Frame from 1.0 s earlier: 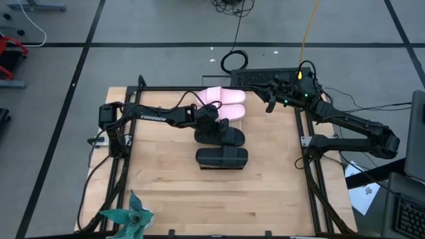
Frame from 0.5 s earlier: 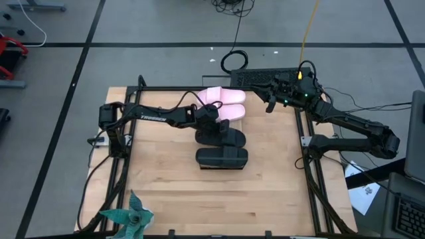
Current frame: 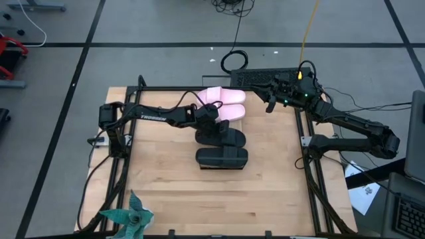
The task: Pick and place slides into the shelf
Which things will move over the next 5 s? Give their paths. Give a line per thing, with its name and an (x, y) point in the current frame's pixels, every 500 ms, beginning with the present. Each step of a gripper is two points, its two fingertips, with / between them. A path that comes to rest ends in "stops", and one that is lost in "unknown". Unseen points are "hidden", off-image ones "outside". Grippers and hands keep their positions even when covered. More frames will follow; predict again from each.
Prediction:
robot's left gripper: (223, 136)/(227, 136) (220, 136)/(224, 135) (220, 133)/(224, 132) (216, 130)/(220, 129) (206, 107)/(208, 107) (165, 110)/(165, 113) (131, 115)/(130, 119) (129, 118)/(127, 122) (149, 131)/(146, 134) (161, 142)/(158, 147) (156, 139)/(155, 143)
robot's right gripper: (251, 87)/(252, 85) (251, 87)/(252, 85) (251, 87)/(252, 85) (251, 87)/(252, 85) (256, 86)/(256, 85) (272, 83)/(272, 81) (291, 101)/(290, 98) (300, 111)/(299, 109) (281, 120)/(280, 118) (262, 134)/(261, 132) (268, 133)/(267, 131)

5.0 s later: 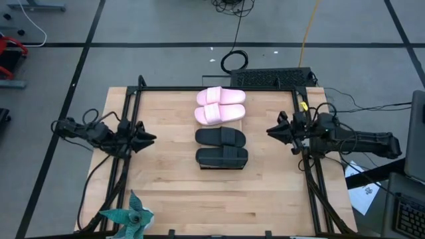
robot's left gripper: (156, 139)/(155, 143) (163, 143)/(161, 147) (164, 141)/(164, 146) (167, 141)/(166, 146) (168, 141)/(168, 146) (168, 137)/(168, 142) stops
robot's right gripper: (268, 133)/(267, 131) (266, 144)/(265, 142) (263, 141)/(262, 139) (261, 138)/(261, 136) (261, 128)/(262, 126) stops

